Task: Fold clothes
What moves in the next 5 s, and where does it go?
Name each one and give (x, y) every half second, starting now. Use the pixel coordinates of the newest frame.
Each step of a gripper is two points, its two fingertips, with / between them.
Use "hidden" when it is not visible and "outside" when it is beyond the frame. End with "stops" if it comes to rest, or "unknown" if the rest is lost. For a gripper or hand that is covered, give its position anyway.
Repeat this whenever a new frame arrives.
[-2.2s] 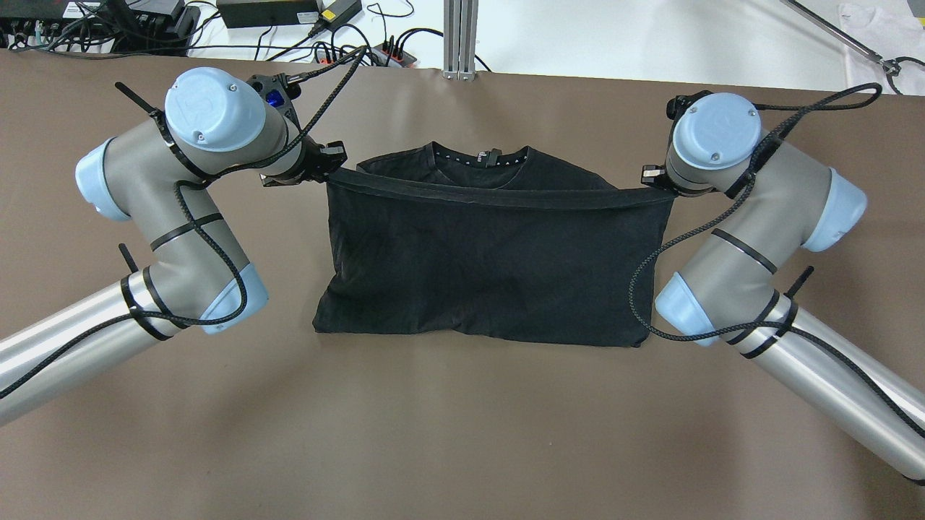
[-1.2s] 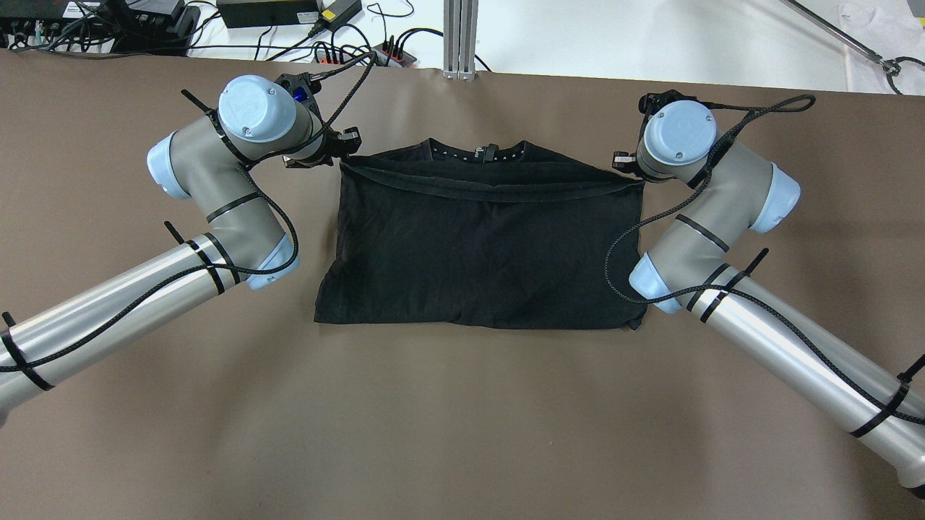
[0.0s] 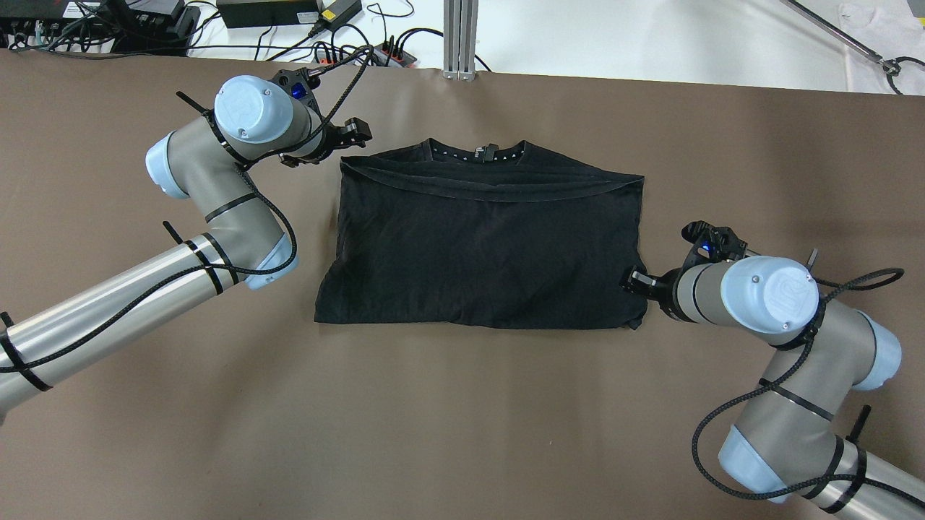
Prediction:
black T-shirt: (484, 240) (484, 240) (484, 240) (484, 241) (489, 256) (494, 308) (507, 357) (507, 357) (507, 357) (506, 356) (497, 349)
robot's left gripper: (319, 158)/(362, 143) (318, 154)/(362, 138) (316, 152)/(360, 136) (314, 153)/(358, 137) (313, 155)/(356, 140) (314, 156)/(357, 140) (317, 154)/(360, 139) (312, 161)/(356, 145) (293, 245)/(340, 229) (298, 305)/(337, 291) (313, 308)/(333, 300)
robot's right gripper: (631, 284)/(665, 301) (627, 316)/(660, 330) (632, 323)/(653, 332) (640, 329)/(641, 329) (637, 355)/(638, 356) (613, 455)/(614, 456) outside (554, 477)/(602, 490) (539, 357)/(590, 368) (542, 307)/(592, 319) (545, 301)/(595, 313)

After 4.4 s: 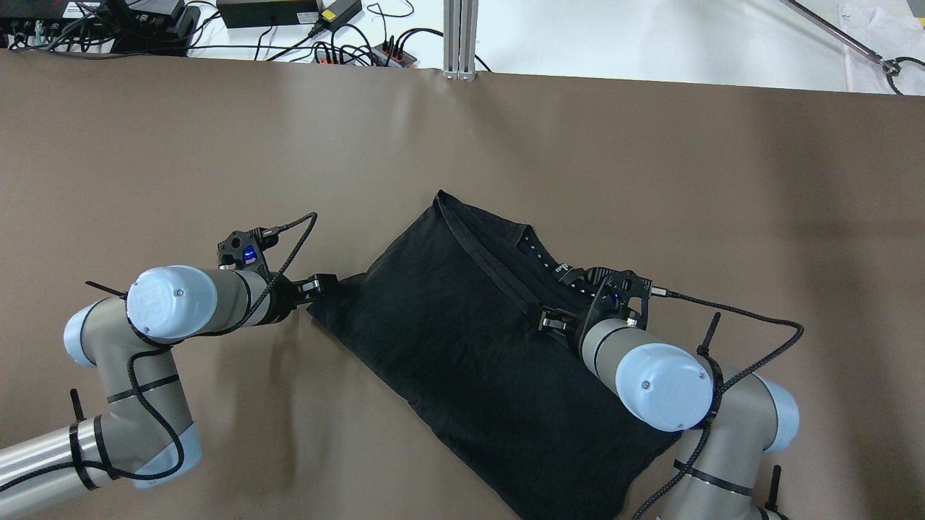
black T-shirt: (507, 357) (498, 350) (489, 344) (479, 337) (473, 298) (470, 287) stops
robot's left gripper: (295, 301)/(336, 286) (308, 309)/(335, 299) (325, 302)/(329, 301) (333, 218)/(337, 217) (397, 119)/(401, 118) (421, 101)/(426, 100) (396, 109)/(436, 98) (383, 112)/(429, 99) stops
robot's right gripper: (541, 310)/(591, 321) (545, 301)/(595, 314) (542, 299)/(591, 312) (538, 297)/(587, 310) (532, 296)/(580, 308) (531, 296)/(578, 308) (516, 290)/(560, 301) (503, 344)/(545, 341) (518, 385)/(540, 380) (525, 398)/(545, 392) (532, 399)/(549, 394)

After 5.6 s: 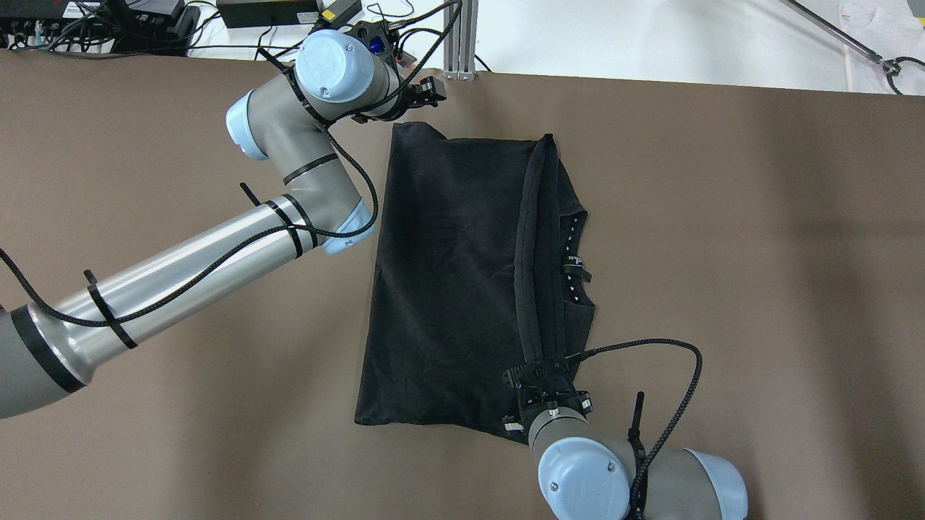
black T-shirt: (470, 287) (471, 288) (491, 296) (506, 307) stops
robot's right gripper: (541, 398)/(541, 398) (558, 393)/(558, 393) (608, 401)/(609, 401) (629, 407)/(630, 406) (623, 407)/(641, 404) (571, 365)/(624, 352) (564, 335)/(613, 319) (566, 320)/(613, 305) (587, 300)/(634, 283) (611, 285)/(657, 265) (569, 254)/(614, 235)

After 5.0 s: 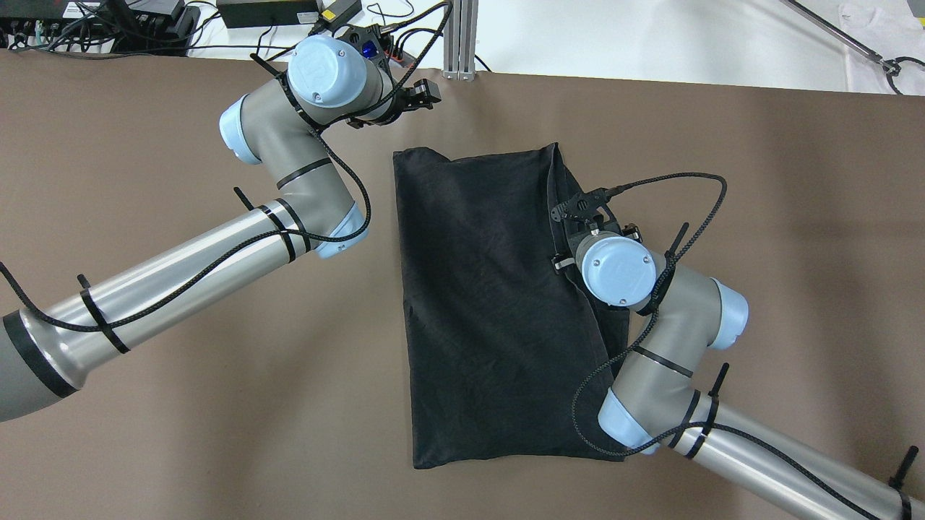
black T-shirt: (507, 309) (507, 309) (507, 309) (507, 309) (512, 307) (520, 305) (527, 302) stops
robot's left gripper: (384, 119)/(429, 104) (383, 120)/(428, 105) (381, 124)/(426, 109) (386, 128)/(431, 112) (387, 128)/(432, 112) (389, 127)/(434, 111) (391, 126)/(437, 110) (394, 125)/(440, 109) (403, 119)/(449, 103) (408, 116)/(454, 99) (415, 113)/(461, 94)
robot's right gripper: (568, 252)/(613, 234) (574, 226)/(619, 209) (551, 206)/(596, 191) (546, 227)/(590, 214) (583, 227)/(626, 210) (590, 228)/(634, 210) (619, 242)/(664, 225) (617, 250)/(666, 238) (558, 286)/(605, 309) (582, 357)/(618, 392) (592, 409)/(628, 441)

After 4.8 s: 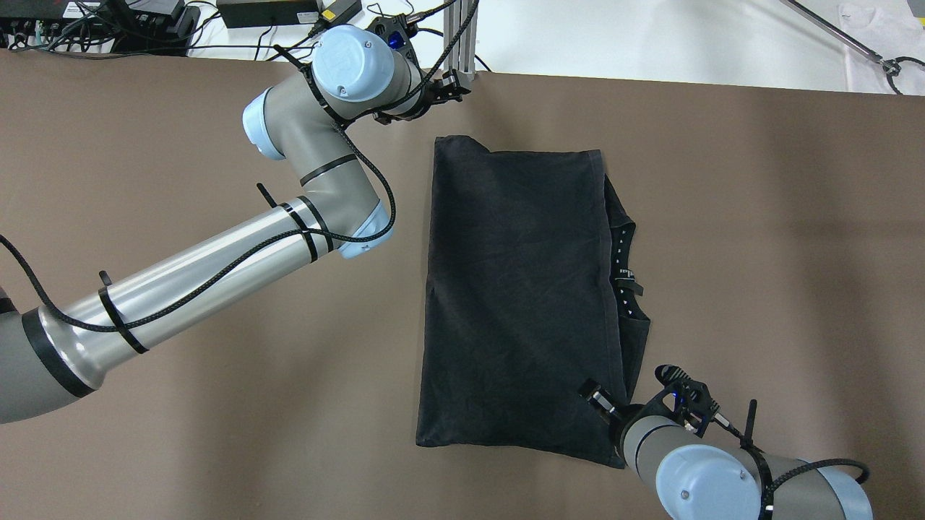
robot's left gripper: (412, 114)/(458, 96) (416, 112)/(463, 94) (419, 115)/(465, 97) (423, 118)/(469, 99) (435, 194)/(483, 166) (393, 375)/(441, 348) (393, 431)/(439, 405) (398, 450)/(436, 427) (403, 448)/(435, 429) (404, 438)/(425, 424) (405, 431)/(422, 421)
robot's right gripper: (593, 392)/(629, 426) (590, 418)/(624, 447) (587, 421)/(612, 443) (592, 425)/(598, 429) (584, 421)/(590, 426) (584, 421)/(589, 425) (586, 418)/(591, 423) (592, 407)/(597, 411) stops

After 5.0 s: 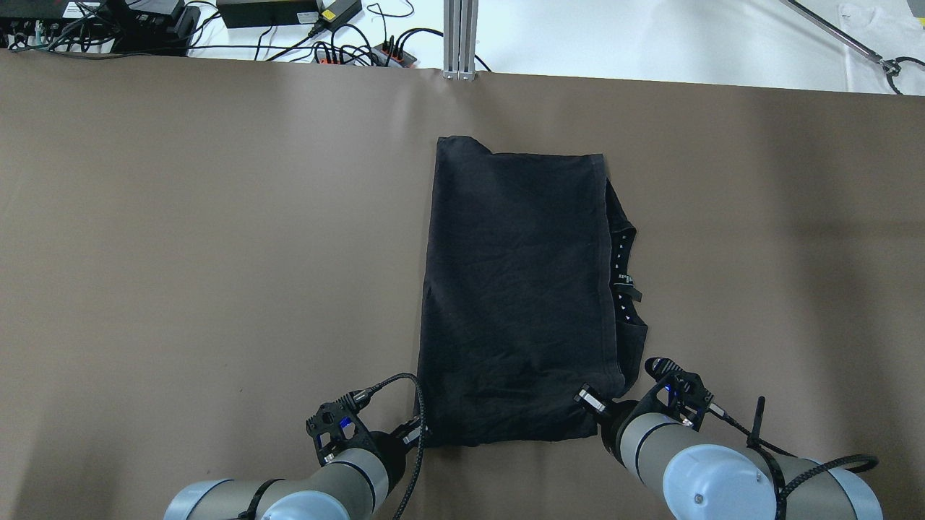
black T-shirt: (528, 298) (528, 298) (528, 298) (528, 298) (529, 298) (530, 286) (529, 248) (534, 240) (535, 226) (543, 212) (543, 211)
robot's left gripper: (405, 431)/(422, 421) (406, 429)/(419, 421) (407, 432)/(424, 422) (416, 436)/(424, 431) (424, 431)/(424, 431) (428, 373)/(428, 372) (429, 257)/(430, 256) (444, 193)/(445, 192) (447, 154)/(447, 154) (427, 144)/(441, 136) (409, 144)/(450, 122)
robot's right gripper: (592, 402)/(598, 406) (593, 402)/(599, 406) (594, 400)/(600, 404) (593, 399)/(598, 403) (600, 398)/(605, 403) (616, 379)/(623, 384) (615, 312)/(622, 316) (625, 255)/(632, 258) (622, 211)/(628, 213) (617, 178)/(623, 179) (601, 141)/(644, 135)

